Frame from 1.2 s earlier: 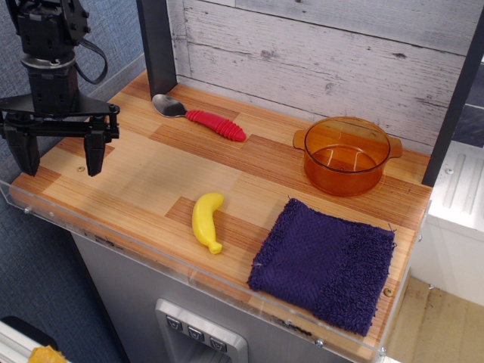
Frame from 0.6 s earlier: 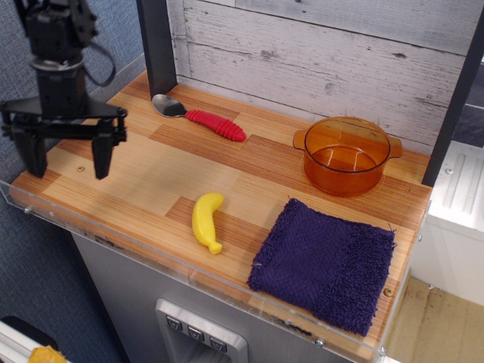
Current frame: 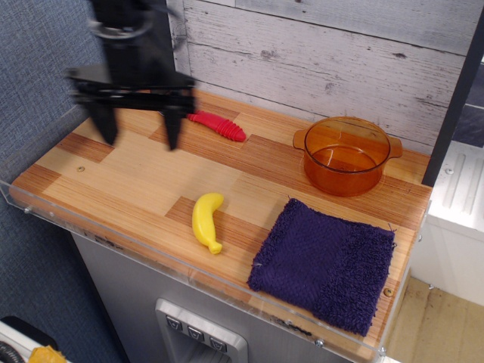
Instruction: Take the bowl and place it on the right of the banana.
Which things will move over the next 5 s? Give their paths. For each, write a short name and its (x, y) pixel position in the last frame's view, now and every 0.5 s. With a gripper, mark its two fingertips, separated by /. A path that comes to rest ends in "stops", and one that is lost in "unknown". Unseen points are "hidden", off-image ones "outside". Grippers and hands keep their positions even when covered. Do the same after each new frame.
transparent orange bowl: (346, 156) (346, 156) (346, 156) (346, 156) (346, 156) (353, 156) (325, 150) (244, 143) (152, 146) (122, 155) (115, 159)
black robot gripper: (110, 144)/(172, 149) (216, 113)/(265, 128) (280, 107)/(321, 127) (294, 122)/(332, 142) (300, 136)/(318, 147) (310, 140)/(320, 146) (285, 132)/(292, 136) (203, 129)/(210, 132) (108, 138)/(116, 140) (71, 146)/(88, 148) (51, 144)/(84, 147)

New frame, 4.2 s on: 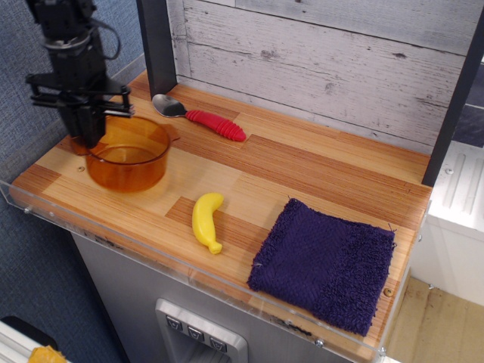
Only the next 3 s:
transparent orange bowl: (126, 152) (119, 157) (112, 161) (105, 165) stops
black robot gripper: (82, 147)/(91, 148) (63, 145)/(86, 147) (43, 143)/(82, 146) (24, 142)/(77, 145) (49, 132)/(108, 142) (108, 147)/(169, 165) (143, 157)/(206, 178)

